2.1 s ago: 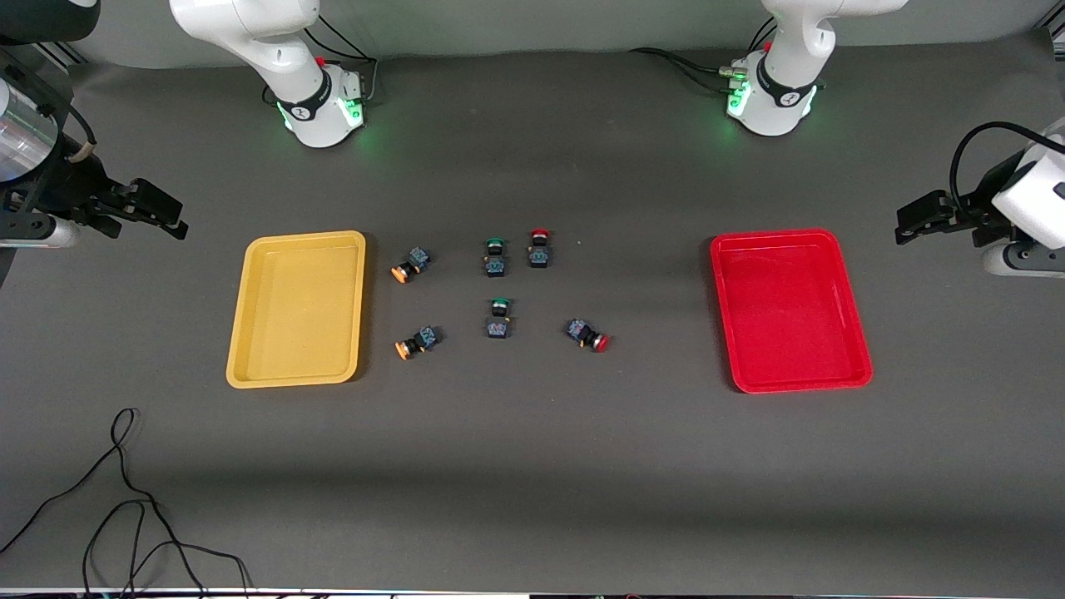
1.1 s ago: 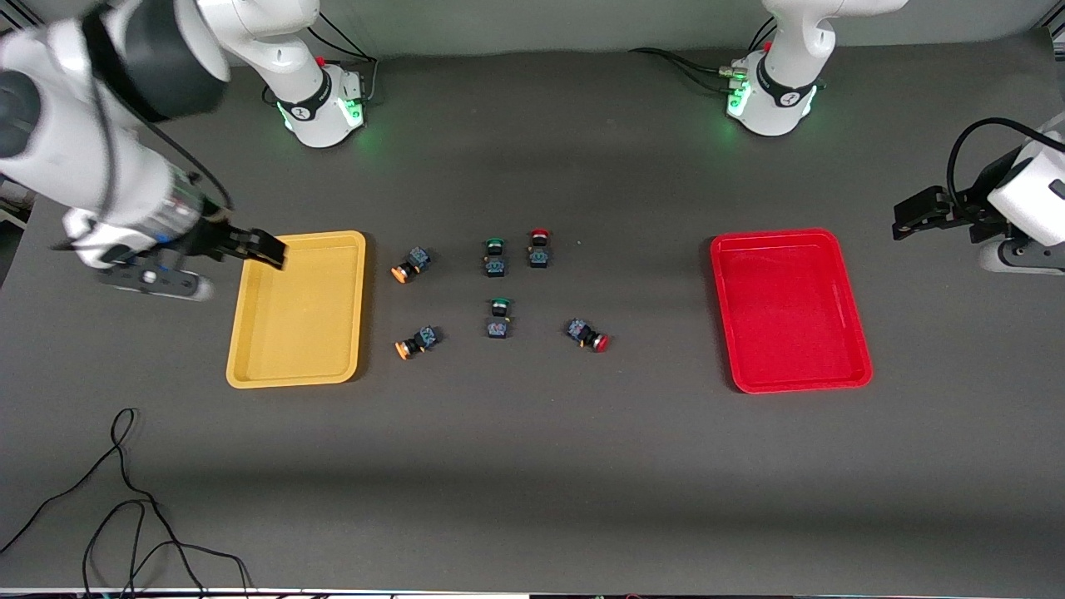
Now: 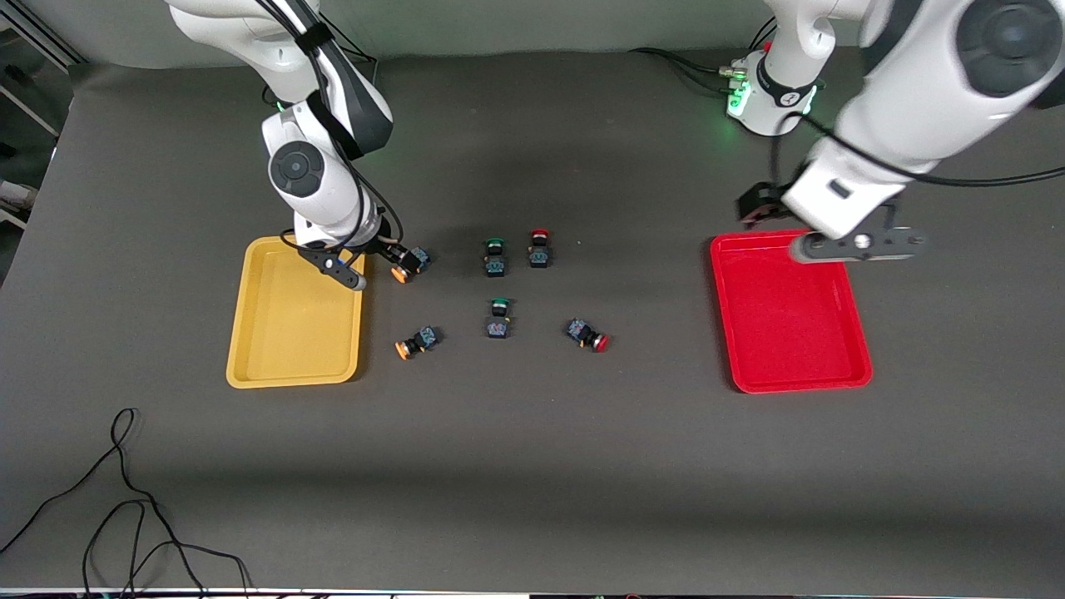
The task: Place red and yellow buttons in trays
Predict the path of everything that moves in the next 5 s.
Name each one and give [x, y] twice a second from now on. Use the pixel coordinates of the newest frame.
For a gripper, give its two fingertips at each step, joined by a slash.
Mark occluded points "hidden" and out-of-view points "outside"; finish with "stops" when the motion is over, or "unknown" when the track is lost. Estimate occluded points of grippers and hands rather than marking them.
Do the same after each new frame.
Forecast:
yellow push button: [409, 265] [409, 265] [409, 267] [410, 269] [395, 268] [366, 265] [330, 270] [291, 278] [294, 282] [298, 281] hidden
red push button: [587, 334] [587, 334] [587, 334] [587, 334] hidden hidden hidden [657, 293] [764, 267] [772, 285] [760, 303]
robot's left gripper: [751, 224]/[817, 220] [655, 247]/[707, 217] [604, 288]/[636, 243] [591, 336]/[615, 293] [580, 353]/[601, 315] [583, 351]/[597, 325] [586, 348]/[596, 332] [637, 306]/[657, 295] [760, 274]/[783, 272] [755, 298]/[775, 297] [747, 312]/[766, 310]
robot's right gripper: [376, 245]/[411, 268] [402, 248]/[433, 270] [409, 251]/[437, 272] [417, 259]/[430, 268] [417, 261]/[430, 270] [388, 250]/[403, 261] [286, 269]/[303, 280] [289, 266]/[304, 276] [296, 269]/[313, 281] [275, 272]/[309, 295] [355, 298]/[386, 332]

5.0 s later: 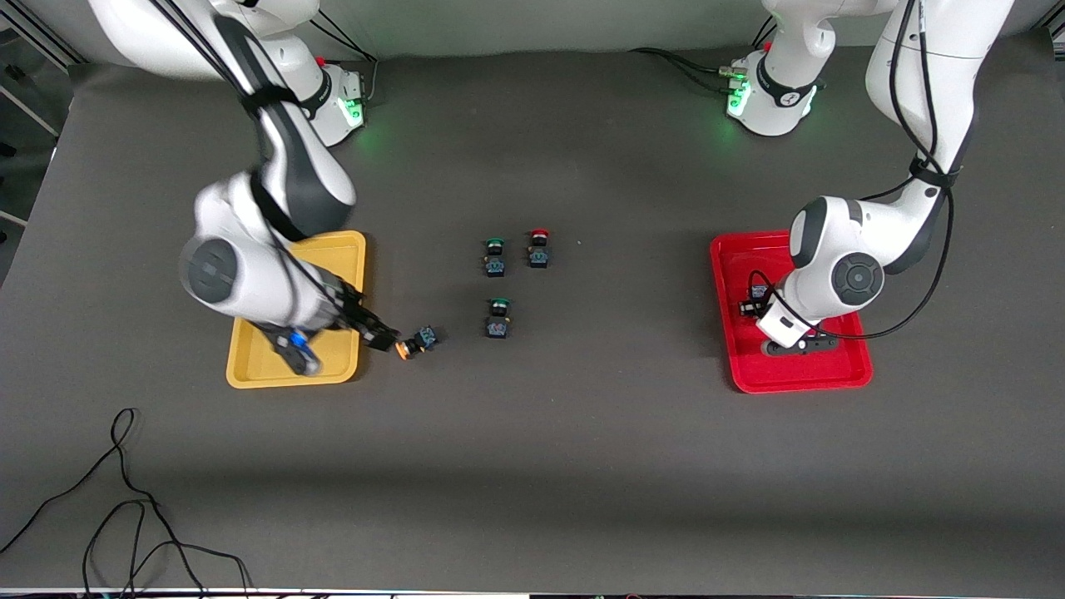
yellow push button: [416, 343] [416, 343] [416, 343] [409, 340] [360, 332] [300, 328] [313, 329] stops
robot's left gripper: [748, 313]/[766, 311] [757, 304]/[805, 299] [738, 271]/[792, 272] [610, 248]/[660, 246] [533, 238]/[578, 232] [528, 256]/[569, 249] [529, 257]/[555, 252] [531, 255]/[550, 251] [537, 267]/[557, 262] [646, 284]/[669, 277] [821, 299]/[843, 296]
robot's right gripper: [363, 301]/[394, 336] [413, 318]/[438, 353] [412, 317]/[435, 351] [417, 329]/[427, 344] [363, 313]/[376, 329] [300, 320]/[314, 331] [309, 316]/[325, 329] [296, 316]/[327, 339] [263, 319]/[304, 330] [260, 312]/[303, 316] [253, 311]/[297, 311]

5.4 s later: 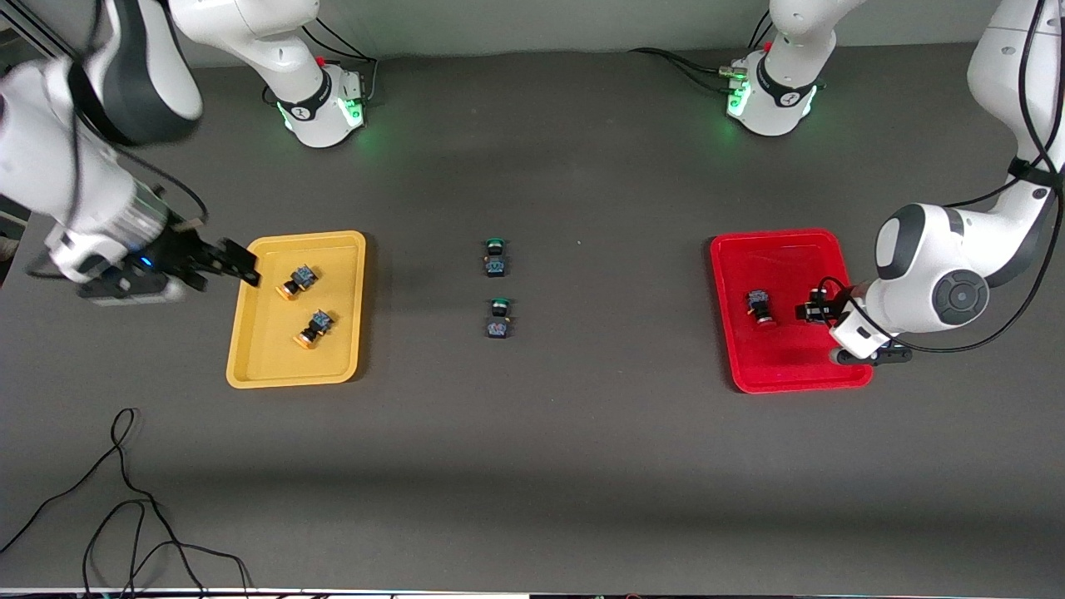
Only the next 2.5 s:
robot's left gripper: [807, 313]/[828, 311] [838, 314]/[884, 309] [918, 266]/[982, 263] [934, 215]/[1011, 214] [911, 219]/[985, 221] [910, 222]/[984, 224]
robot's right gripper: [207, 287]/[258, 284] [136, 251]/[189, 251] [114, 238]/[172, 237] [127, 246]/[187, 244] stops

